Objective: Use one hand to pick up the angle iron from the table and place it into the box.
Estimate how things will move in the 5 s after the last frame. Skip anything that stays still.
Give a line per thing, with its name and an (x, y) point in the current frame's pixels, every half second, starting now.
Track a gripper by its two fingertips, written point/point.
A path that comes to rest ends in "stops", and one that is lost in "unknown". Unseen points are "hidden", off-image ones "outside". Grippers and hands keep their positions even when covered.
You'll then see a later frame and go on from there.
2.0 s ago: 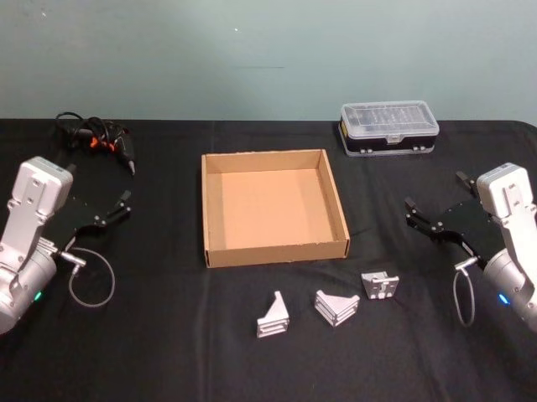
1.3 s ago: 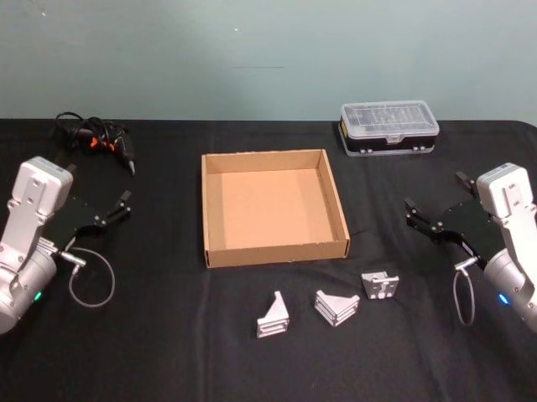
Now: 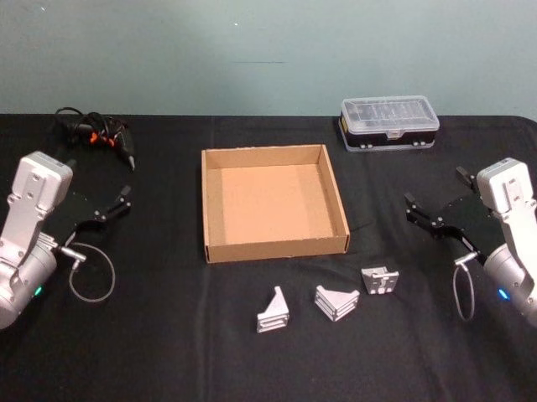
silver angle bracket: (380, 283) (380, 283) (380, 283) (380, 283) (380, 283) (380, 283) (380, 283) (380, 282) (381, 281) (384, 254) (361, 206)
robot's right gripper: (410, 199)/(458, 174) (405, 200)/(453, 175) (378, 224)/(423, 194) (373, 270)/(420, 250) (366, 279)/(413, 264) (359, 278)/(407, 263) (359, 279)/(407, 265) (363, 277)/(402, 265) (371, 274)/(394, 268) (372, 257)/(395, 250) (357, 203)/(380, 193)

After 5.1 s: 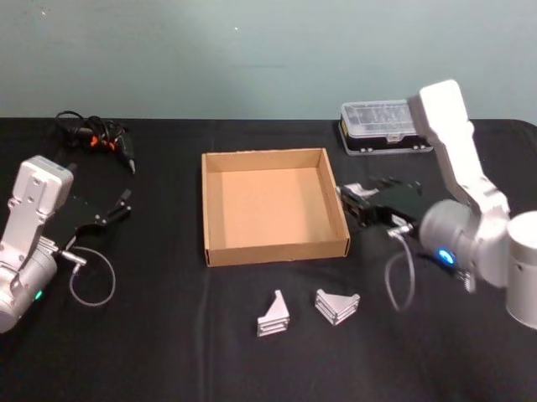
silver angle bracket: (355, 196) (319, 188) (306, 183) hidden hidden hidden hidden (305, 190) stops
robot's right gripper: (347, 191)/(369, 182) (306, 177)/(326, 168) (294, 174)/(313, 165) (293, 181)/(311, 172) (291, 185)/(314, 173) (283, 188)/(322, 168) (282, 187)/(323, 165) (306, 225)/(349, 198) (327, 304)/(365, 267) (326, 321)/(363, 285) (319, 323)/(358, 289)

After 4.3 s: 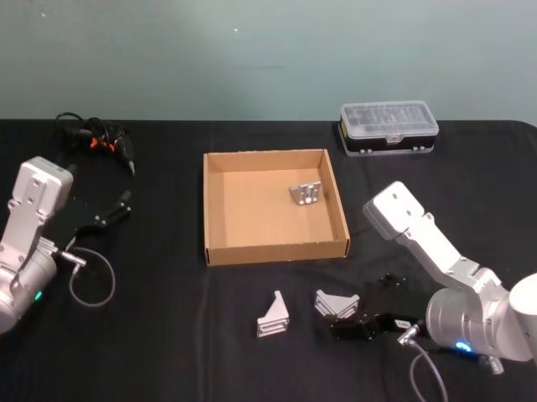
silver angle bracket: (336, 305) (336, 305) (336, 305) (336, 303) (334, 300) (323, 259) (297, 210) (276, 202) (274, 202) (274, 206) (274, 207)
robot's right gripper: (331, 319)/(369, 282) (318, 323)/(355, 288) (321, 323)/(359, 289) (325, 318)/(353, 293) (329, 314)/(350, 296) (319, 271)/(341, 253) (291, 219)/(311, 202) (270, 209)/(290, 193) (265, 211)/(284, 196) (267, 212)/(286, 197) (260, 217)/(292, 192)

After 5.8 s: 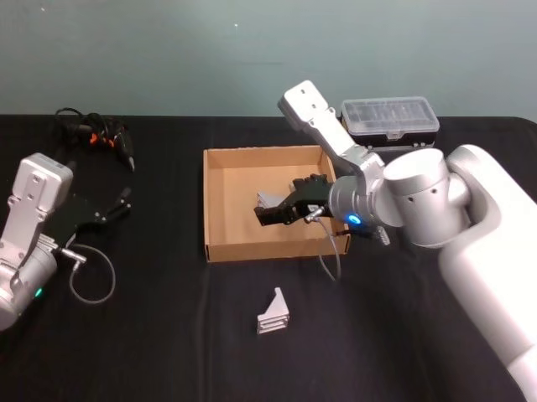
silver angle bracket: (274, 314) (274, 314) (274, 314) (274, 314) (274, 314) (274, 314) (274, 314) (274, 314) (274, 314) (271, 281) (267, 241)
robot's right gripper: (260, 214)/(296, 186) (272, 233)/(309, 200) (281, 284)/(314, 244) (281, 317)/(307, 269) (267, 327)/(291, 279) (258, 329)/(283, 282) (250, 332)/(276, 286) (252, 328)/(275, 288) (253, 325)/(273, 291) (254, 308)/(274, 273) (249, 251)/(271, 220)

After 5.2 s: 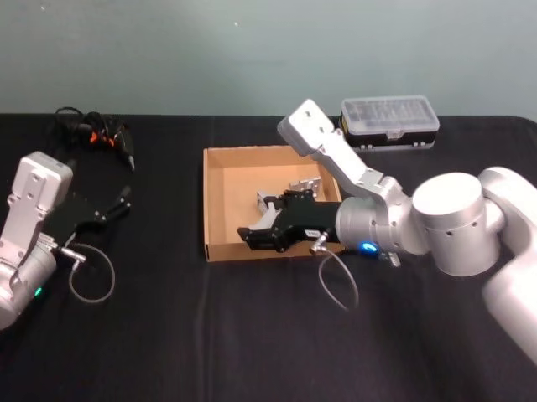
silver angle bracket: (266, 224) (249, 208) (246, 209) (241, 216) stops
robot's right gripper: (245, 235)/(268, 206) (230, 218)/(253, 192) (228, 218)/(251, 193) (225, 222)/(255, 189) (224, 222)/(255, 189) (227, 216)/(259, 181) (272, 201)/(313, 171) (295, 197)/(339, 169) (324, 201)/(369, 173) (405, 200)/(452, 175) (410, 200)/(457, 175)

